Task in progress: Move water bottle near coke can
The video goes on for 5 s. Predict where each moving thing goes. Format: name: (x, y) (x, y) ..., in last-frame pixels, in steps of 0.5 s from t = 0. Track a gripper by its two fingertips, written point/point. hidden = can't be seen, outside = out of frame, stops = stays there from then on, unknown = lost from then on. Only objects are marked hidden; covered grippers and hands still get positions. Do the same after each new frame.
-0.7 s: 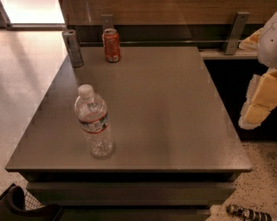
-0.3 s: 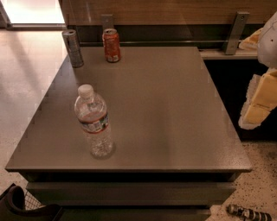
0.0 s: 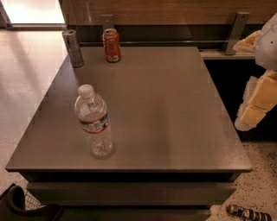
robot gripper with yellow fingers: (235, 47)/(240, 126) (213, 57)/(214, 131) (192, 66)/(187, 136) (169, 75)/(161, 138) (157, 75)/(147, 141) (147, 76)/(135, 144) (136, 79)/(123, 145) (124, 82)/(109, 149) (111, 87)/(96, 157) (102, 92)/(86, 158) (94, 99)/(82, 147)

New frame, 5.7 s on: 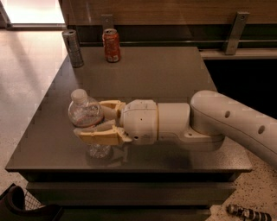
clear plastic water bottle: (90, 124) (89, 125) (93, 120) (111, 83) (130, 48) (141, 35) (146, 29) (142, 29) (138, 35) (134, 41) (133, 41)
robot gripper with yellow fingers: (83, 109)/(76, 132) (82, 109)/(75, 133) (87, 104)/(79, 127) (106, 69)/(99, 88) (126, 38)/(120, 51) (136, 26)/(131, 36) (142, 20)/(137, 28) (138, 21)/(133, 29) (134, 27)/(129, 35) (130, 33)/(126, 40) (129, 34)/(124, 41)

